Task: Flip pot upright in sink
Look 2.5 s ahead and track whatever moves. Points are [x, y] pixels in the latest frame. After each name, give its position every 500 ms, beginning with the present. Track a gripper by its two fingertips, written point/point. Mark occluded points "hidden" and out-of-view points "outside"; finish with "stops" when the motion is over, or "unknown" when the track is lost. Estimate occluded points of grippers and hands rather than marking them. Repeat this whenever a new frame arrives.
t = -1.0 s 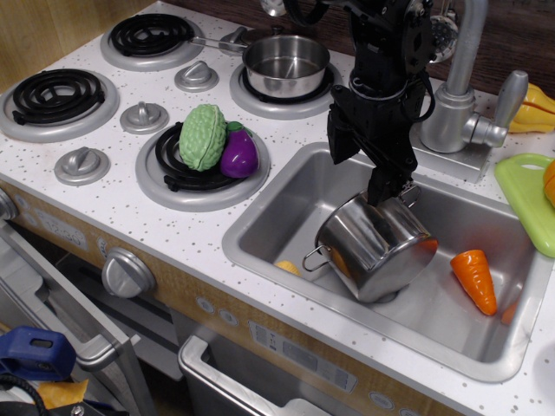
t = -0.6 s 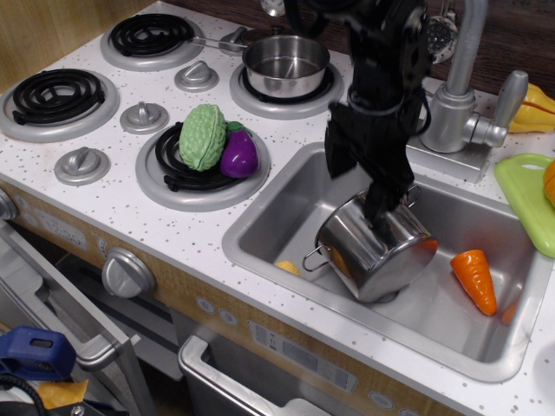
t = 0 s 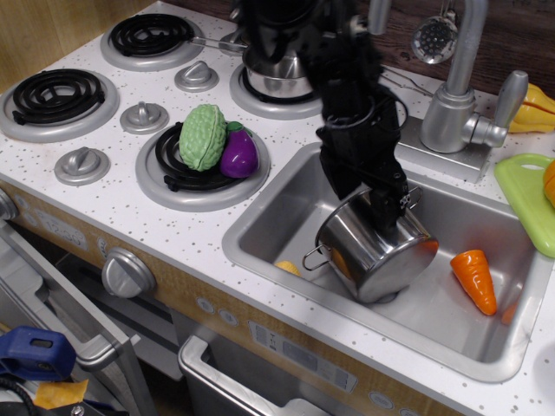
steel two-handled pot: [376, 246] [376, 246] [381, 251] [395, 260] [408, 253] [388, 248]
black robot gripper: [346, 204]/[385, 230] [368, 214]/[392, 226] [400, 226]/[413, 233] [434, 236]/[441, 242] [462, 237]/[467, 244] [444, 244]/[447, 252]

